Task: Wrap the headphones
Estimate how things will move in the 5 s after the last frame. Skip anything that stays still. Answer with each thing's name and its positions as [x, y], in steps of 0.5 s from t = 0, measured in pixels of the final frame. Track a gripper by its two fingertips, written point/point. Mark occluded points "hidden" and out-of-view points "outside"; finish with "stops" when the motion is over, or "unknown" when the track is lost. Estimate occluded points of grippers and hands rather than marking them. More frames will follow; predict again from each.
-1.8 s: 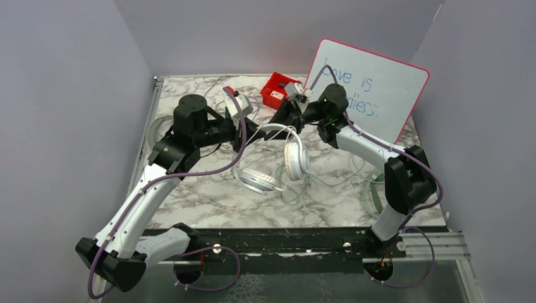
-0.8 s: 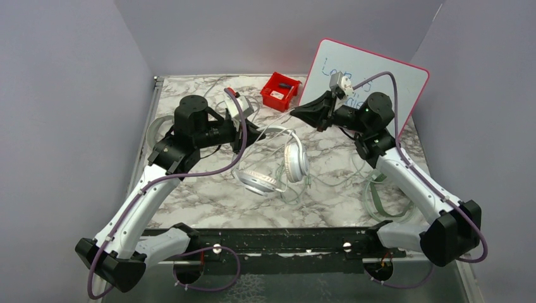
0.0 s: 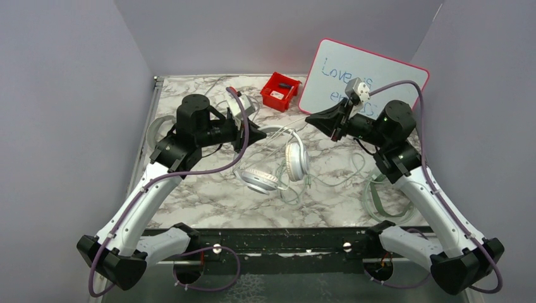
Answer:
white headphones: [272, 159] [277, 149] [281, 140] [283, 131] [282, 123] [281, 117] [281, 115] [278, 112] [272, 110] [269, 109] [267, 114]
robot's left gripper: [266, 133]/[266, 134] [273, 129]/[273, 129] [280, 123]/[281, 123] [281, 115]/[282, 115] [280, 109]/[280, 109] [277, 104]/[278, 104] [278, 101]/[278, 101] [276, 102]/[276, 102] [278, 117]/[278, 117] [277, 124]/[277, 123] [277, 133]/[277, 133]
robot's right gripper: [308, 116]/[308, 115] [310, 124]/[310, 124] [301, 133]/[301, 133] [301, 124]/[301, 123] [304, 112]/[304, 112] [299, 101]/[299, 101] [296, 97]/[296, 97] [284, 97]/[284, 97] [281, 102]/[281, 102] [280, 107]/[280, 107] [280, 115]/[280, 115]

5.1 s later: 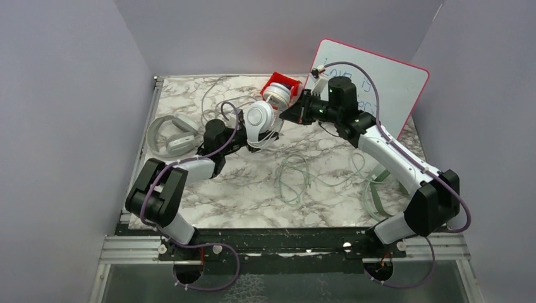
white headphones: [266, 116] [265, 119] [266, 121] [267, 121] [269, 121] [270, 121] [272, 121] [272, 120] [272, 121] [277, 123] [277, 134]
robot's left gripper: [278, 134]/[278, 134] [280, 139]/[280, 138] [282, 142]/[282, 141] [282, 142]/[282, 141] [282, 140]/[282, 140] [277, 140]/[277, 140] [277, 139]/[277, 139] [277, 139]/[277, 138] [277, 137]/[277, 137] [274, 138]/[274, 138] [259, 136]/[259, 136]
robot's right gripper: [280, 116]/[280, 116] [280, 121]/[280, 121] [278, 125]/[280, 125] [274, 120]/[282, 121] [287, 109]/[297, 110] [304, 126]/[314, 127] [275, 147]/[279, 146] [270, 144]/[272, 144] [271, 141]/[271, 141] [292, 122]/[292, 121] [292, 116]/[292, 116]

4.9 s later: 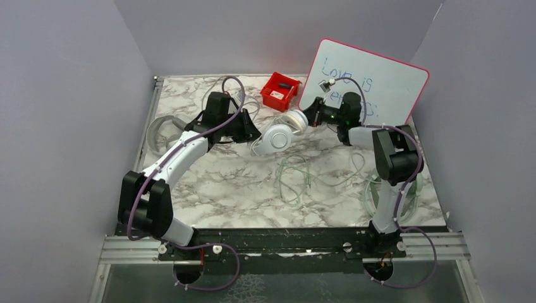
white headphones: [278, 133] [271, 138] [266, 137] [261, 137] [260, 138] [261, 144] [267, 138] [270, 134] [271, 130] stops
robot's left gripper: [262, 137]/[262, 137] [252, 130]/[252, 130] [242, 122]/[243, 122] [238, 121]/[239, 121] [236, 125]/[237, 125] [237, 136]/[237, 136] [246, 134]/[247, 134] [251, 130]/[252, 130] [251, 124]/[251, 124] [253, 128]/[254, 128] [250, 132]/[256, 131]
robot's right gripper: [292, 118]/[293, 117] [291, 114]/[291, 114] [280, 116]/[280, 116] [272, 125]/[272, 125] [269, 131]/[269, 131] [267, 138]/[267, 139] [274, 139]/[274, 140] [278, 140]/[278, 140] [283, 140]/[287, 144] [305, 144]/[312, 150] [320, 133]/[329, 136]

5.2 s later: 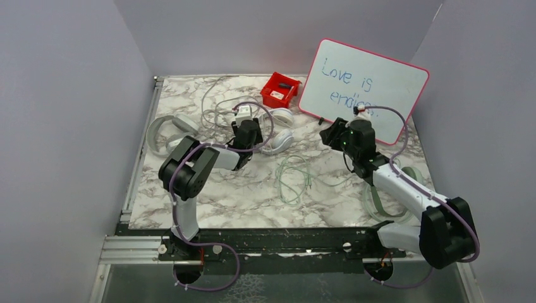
grey headset with microphone: [172, 136] [172, 136] [172, 136] [172, 136] [172, 136] [172, 136] [167, 128] [129, 95] [83, 56] [83, 36] [139, 46]
robot's left gripper: [247, 132]/[257, 130] [232, 138]/[247, 135] [213, 136]/[232, 132] [156, 113]/[176, 105] [136, 136]/[154, 126] [139, 145]/[155, 138] [138, 138]/[138, 138] [121, 119]/[121, 119] [52, 68]/[53, 68] outside [104, 69]/[104, 69]
robot's right gripper: [322, 132]/[331, 134] [323, 130]/[333, 132] [313, 136]/[323, 135] [300, 146]/[313, 141] [298, 150]/[312, 143] [295, 152]/[308, 144] [293, 154]/[306, 145] [291, 152]/[305, 144] [293, 152]/[306, 144] [293, 151]/[306, 143] [264, 143]/[273, 131]

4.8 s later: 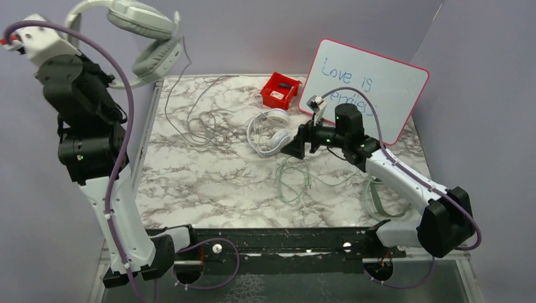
grey headset with microphone: [126, 42] [160, 54] [182, 70] [190, 79] [197, 84] [202, 85] [200, 85] [199, 86] [198, 84] [177, 54] [170, 42]
robot's left gripper: [74, 60]/[75, 60] [118, 67]/[119, 67] [148, 85]/[148, 85] [165, 101]/[166, 101] [176, 103]/[176, 103] [184, 111]/[184, 111] [174, 115]/[186, 100] [179, 110]/[186, 103] [177, 103]/[177, 103] [143, 68]/[143, 68] [133, 56]/[133, 56]
robot's right gripper: [281, 149]/[293, 139] [239, 130]/[248, 118] [230, 115]/[239, 103] [216, 110]/[224, 111] [203, 119]/[213, 117] [198, 108]/[204, 107] [201, 109]/[206, 107] [197, 118]/[201, 112] [198, 120]/[204, 110] [238, 124]/[252, 106] [222, 112]/[234, 98]

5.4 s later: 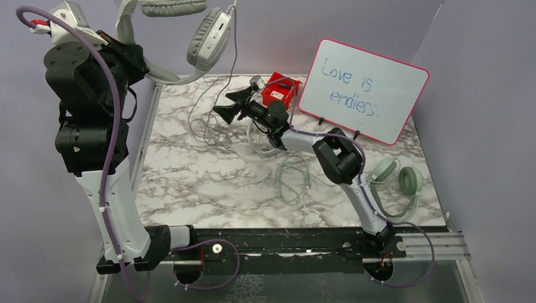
grey headset with microphone: [173, 33] [172, 29] [166, 16] [159, 18] [187, 55] [224, 107] [239, 125] [244, 128] [249, 138] [254, 147] [257, 152]
robot's left gripper: [138, 46]/[138, 46] [138, 41]/[138, 41] [137, 30]/[137, 30] [127, 33]/[127, 33] [159, 72]/[159, 72] [204, 109]/[204, 109] [214, 113]/[214, 113] [217, 114]/[217, 114] [228, 122]/[228, 122] [237, 130]/[237, 130] [239, 133]/[239, 133]
robot's right gripper: [213, 108]/[224, 96] [209, 105]/[213, 101] [209, 134]/[210, 134] [206, 155]/[206, 154] [226, 176]/[226, 176] [234, 160]/[234, 159] [261, 143]/[261, 142] [290, 136]/[291, 135] [304, 112]/[304, 111] [290, 96]/[291, 95] [291, 92]/[291, 92]

